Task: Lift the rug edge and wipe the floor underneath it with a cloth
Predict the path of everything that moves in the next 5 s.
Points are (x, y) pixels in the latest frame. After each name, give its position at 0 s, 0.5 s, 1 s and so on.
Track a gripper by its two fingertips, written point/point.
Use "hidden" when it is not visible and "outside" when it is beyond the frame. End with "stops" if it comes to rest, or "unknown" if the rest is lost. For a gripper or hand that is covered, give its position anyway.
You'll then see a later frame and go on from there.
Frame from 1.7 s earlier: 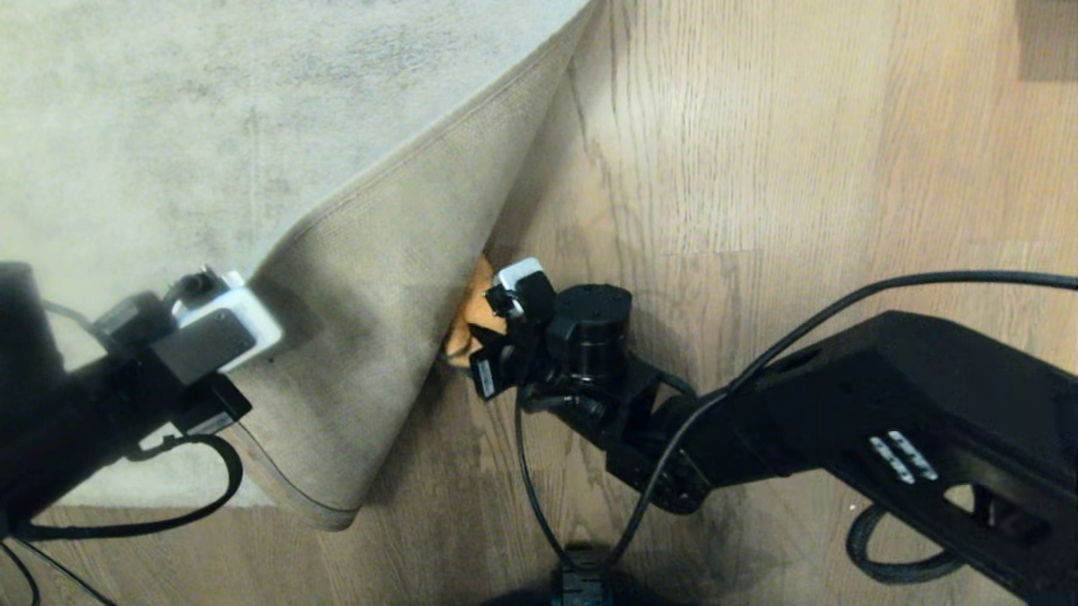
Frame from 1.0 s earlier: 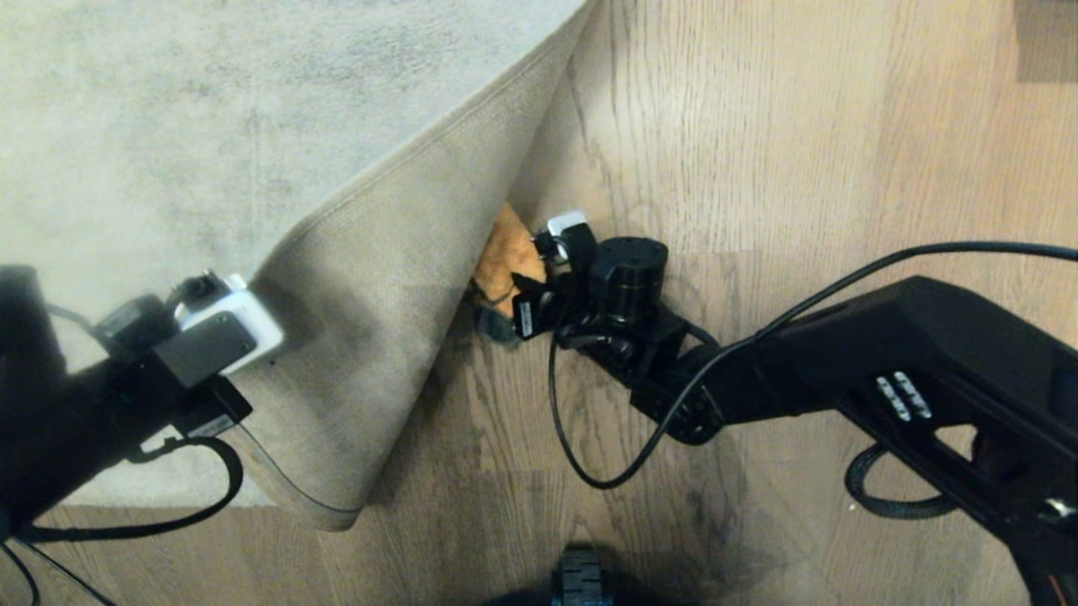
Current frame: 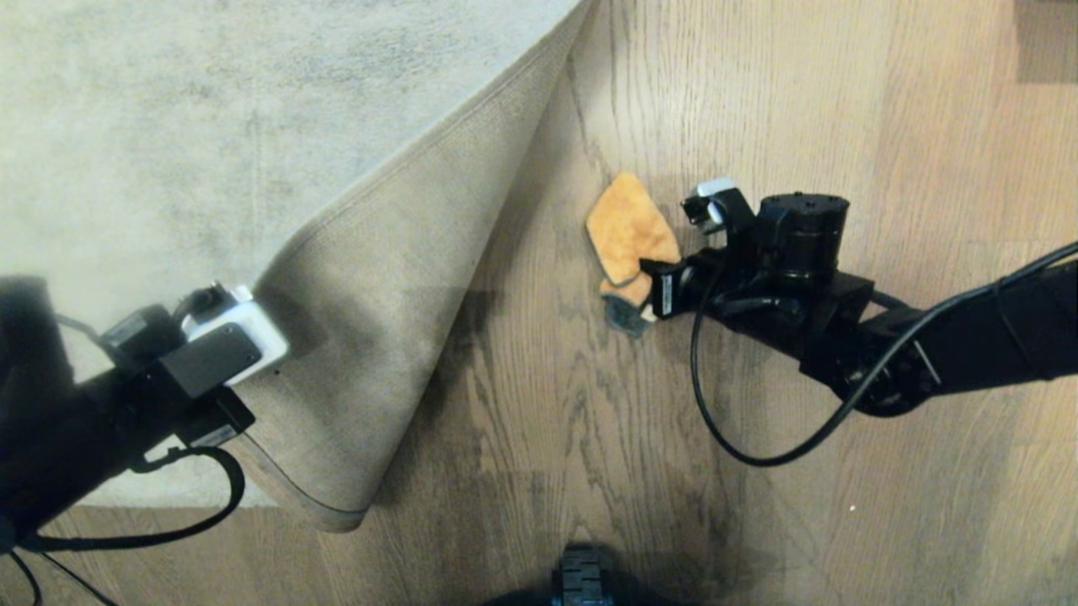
orange cloth: (632, 246) (599, 311) (566, 376) (550, 414) (577, 377) (607, 306) (588, 304) (547, 338) (501, 399) (500, 409) (546, 362)
robot's left gripper: (266, 366)/(271, 373) (266, 372)/(271, 378) (267, 378)/(271, 384) (267, 388)/(272, 394) (269, 390)/(274, 397) (269, 390)/(274, 396) (269, 391)/(273, 398) (266, 398)/(270, 405) (265, 408)/(269, 414) stops
robot's right gripper: (643, 256)/(646, 255) (577, 370)/(580, 367) (553, 420)/(557, 417) (549, 437)/(553, 435) (583, 400)/(586, 397) (616, 315)/(620, 314) (630, 270)/(634, 269) (539, 361)/(543, 358) (504, 420)/(508, 417) (499, 428)/(503, 426) (546, 378)/(550, 376)

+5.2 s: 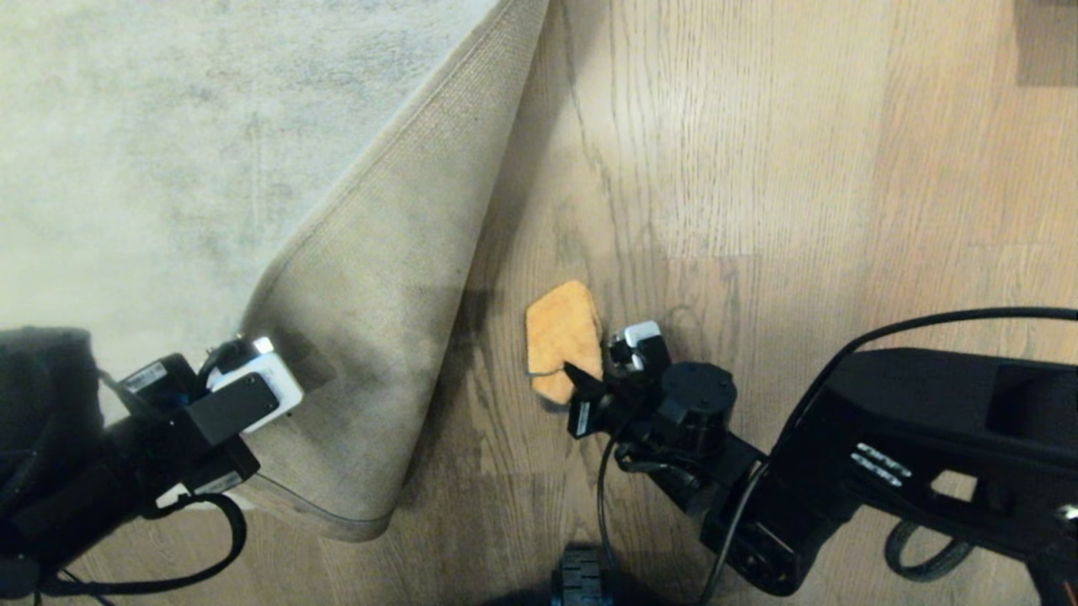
orange cloth: (564, 343) (641, 320) (736, 295) (836, 285) (961, 313) (1036, 353) (1048, 439) (1060, 558) (1072, 588) stops
robot's left gripper: (267, 414)/(271, 420) (268, 412)/(272, 419) (269, 411)/(273, 417) (268, 409)/(273, 416) (272, 410)/(277, 417) (273, 417)/(277, 424) (270, 420)/(274, 427) (269, 425)/(274, 432) (269, 427)/(273, 434) stops
robot's right gripper: (568, 360)/(572, 359) (643, 337)/(647, 336) (739, 309)/(744, 308) (839, 298)/(844, 298) (976, 335)/(982, 335) (1070, 369)/(1076, 369) (1073, 455)/outside outside outside outside outside

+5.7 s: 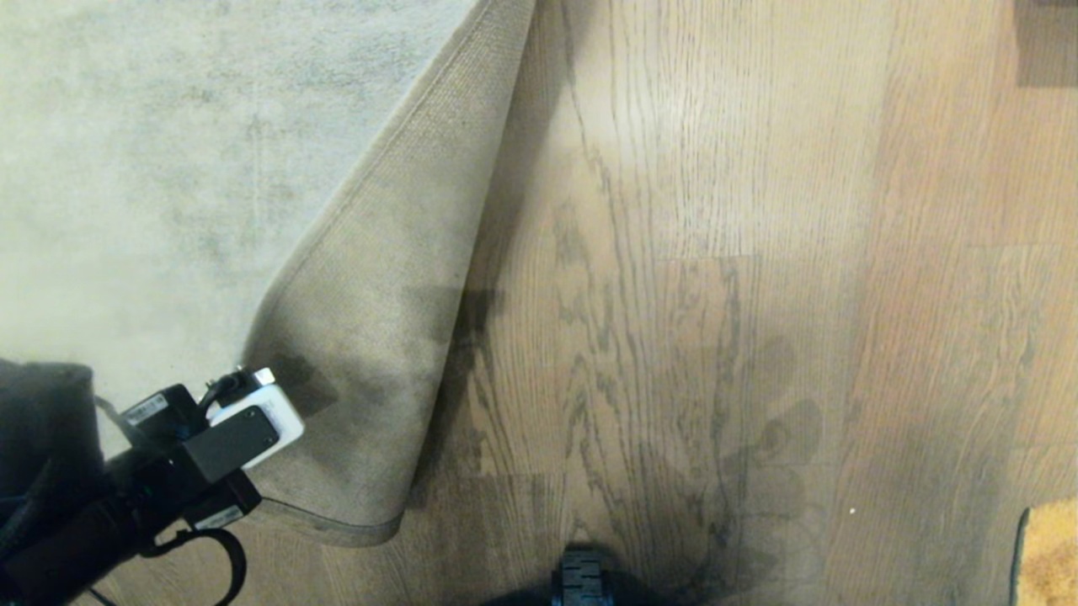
light grey rug: (246, 244) (244, 246) (244, 246) (276, 236) (293, 244) (308, 253) (320, 258) stops
robot's left gripper: (271, 442)/(275, 449) (281, 460)/(285, 466) (282, 464)/(286, 470) (275, 453)/(305, 495) (309, 442)/(366, 504) (360, 410)/(441, 469) (375, 432)/(459, 501) (406, 471)/(456, 521) (437, 543)/(439, 545) (474, 556)/(475, 558) (570, 545)/(571, 547)

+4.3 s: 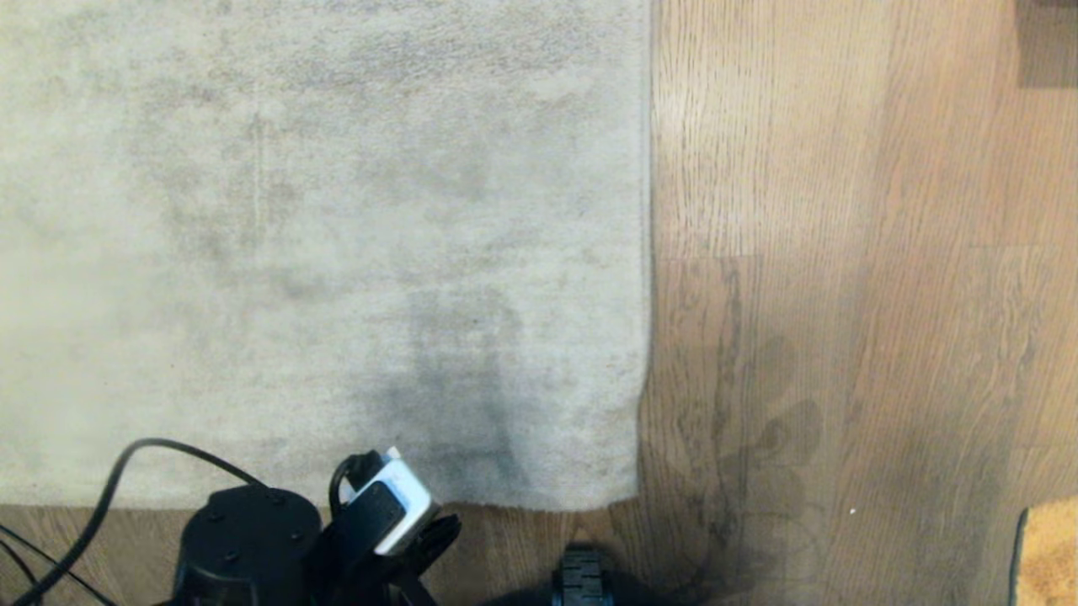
robot's left gripper: (456, 556)/(458, 559) (537, 541)/(539, 543) (569, 576)/(571, 578) (564, 545)/(565, 547) (557, 528)/(559, 530) (556, 528)/(558, 530) (555, 522)/(556, 523) (554, 515)/(555, 516) (561, 505)/(562, 507) (571, 495)/(572, 497) (570, 496)/(571, 497)

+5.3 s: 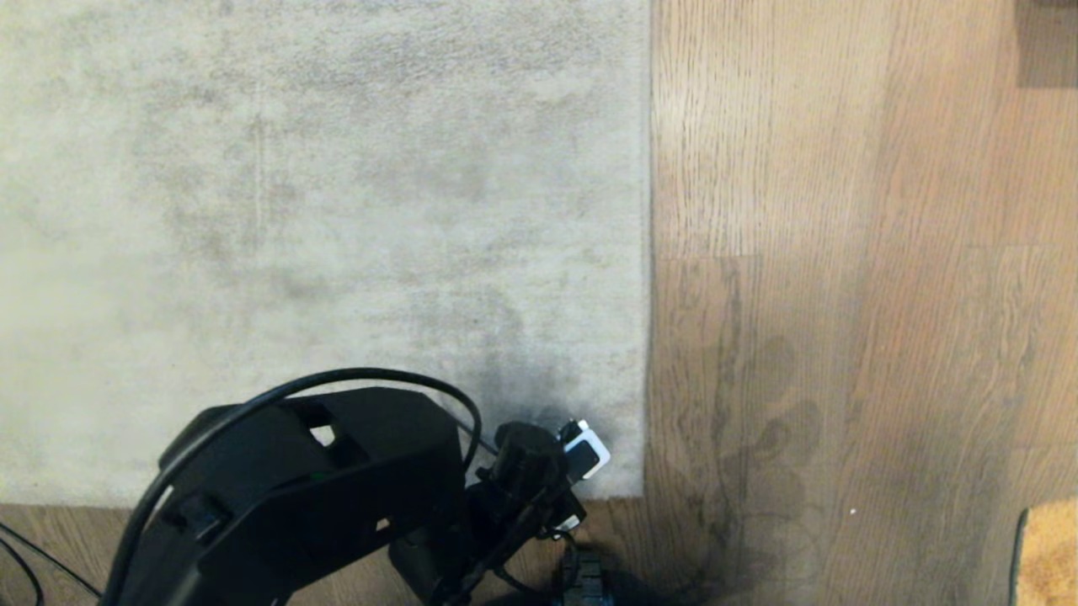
robot's left gripper: (570, 493)/(571, 495) (561, 465)/(563, 466) (491, 466)/(492, 468) (383, 503)/(385, 505) (266, 543)/(268, 545) outside outside outside outside stops

